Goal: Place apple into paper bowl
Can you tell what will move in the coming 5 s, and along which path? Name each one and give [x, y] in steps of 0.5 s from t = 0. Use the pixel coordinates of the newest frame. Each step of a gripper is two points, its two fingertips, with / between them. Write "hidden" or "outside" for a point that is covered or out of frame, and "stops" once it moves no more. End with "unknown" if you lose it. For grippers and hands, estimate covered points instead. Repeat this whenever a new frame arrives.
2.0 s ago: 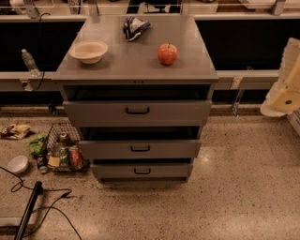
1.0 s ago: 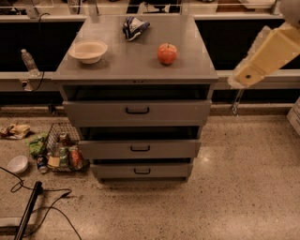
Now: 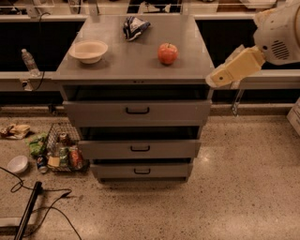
robot gripper: [210, 83]/[209, 78] [201, 67]/[201, 61] [192, 54]/[193, 48] [188, 55]/[189, 49] [186, 54]/[187, 48] [178, 53]/[180, 47] [170, 52]/[172, 45] [168, 57]/[171, 49] [166, 61]/[169, 53] [160, 61]/[163, 51] [156, 63]/[160, 50]

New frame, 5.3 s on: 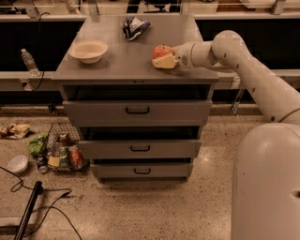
red apple: [163, 56] [144, 44] [117, 24] [117, 23] [110, 28] [101, 31] [90, 37] [86, 39] [82, 37] [86, 47] [86, 51]
robot gripper: [154, 64]/[158, 50] [135, 53]/[139, 39] [109, 35]/[112, 19] [109, 34]/[112, 19] [102, 38]/[104, 23] [94, 41]/[95, 27] [83, 46]/[84, 34] [79, 48]/[80, 35] [76, 46]/[76, 33] [77, 46]/[78, 35] [93, 35]/[95, 26]

